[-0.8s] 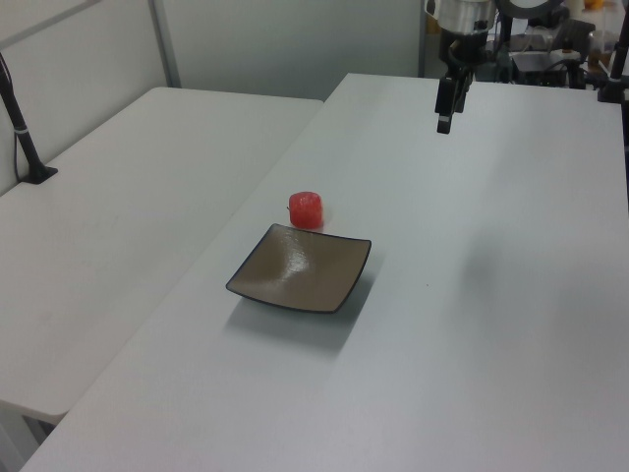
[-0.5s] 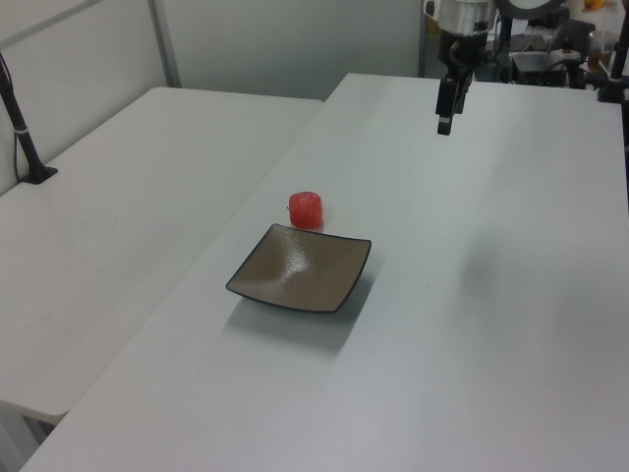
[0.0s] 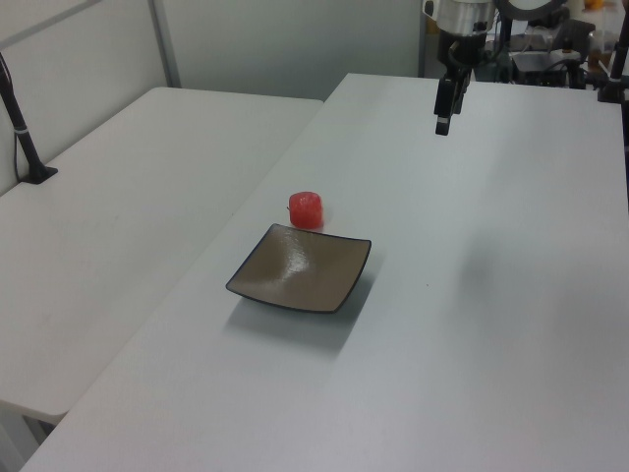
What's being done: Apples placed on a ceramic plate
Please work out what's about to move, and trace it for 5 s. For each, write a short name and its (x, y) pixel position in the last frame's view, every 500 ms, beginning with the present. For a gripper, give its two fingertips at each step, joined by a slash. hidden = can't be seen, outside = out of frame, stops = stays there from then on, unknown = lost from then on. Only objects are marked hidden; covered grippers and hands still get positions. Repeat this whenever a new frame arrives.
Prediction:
red apple: (306, 210) (306, 210) (306, 210) (305, 210) (304, 209) (297, 196) (294, 174) (299, 210) (303, 249) (305, 263) (306, 263)
gripper: (454, 114)/(442, 134) (400, 128)/(389, 149) (345, 157)/(337, 183) (321, 179)/(315, 209) (316, 201)/(313, 226) (309, 194)/(306, 217) (303, 161)/(299, 183) (307, 206)/(306, 229) (317, 219)/(317, 253) (338, 201)/(332, 233) (385, 176)/(378, 206)

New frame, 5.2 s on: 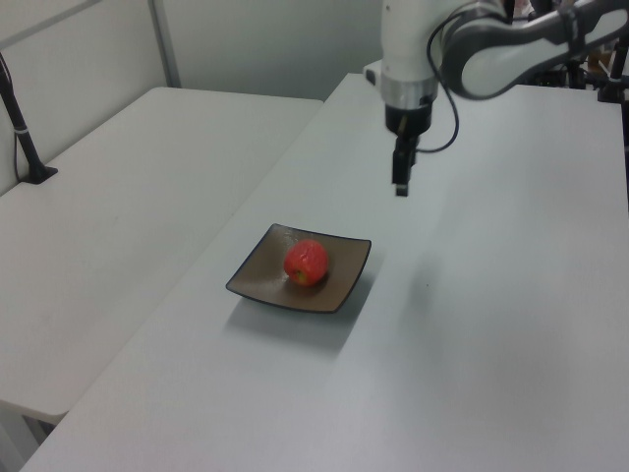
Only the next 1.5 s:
gripper: (410, 164)/(401, 194) (444, 120)/(429, 144) (450, 108)/(432, 128) (452, 111)/(435, 131)

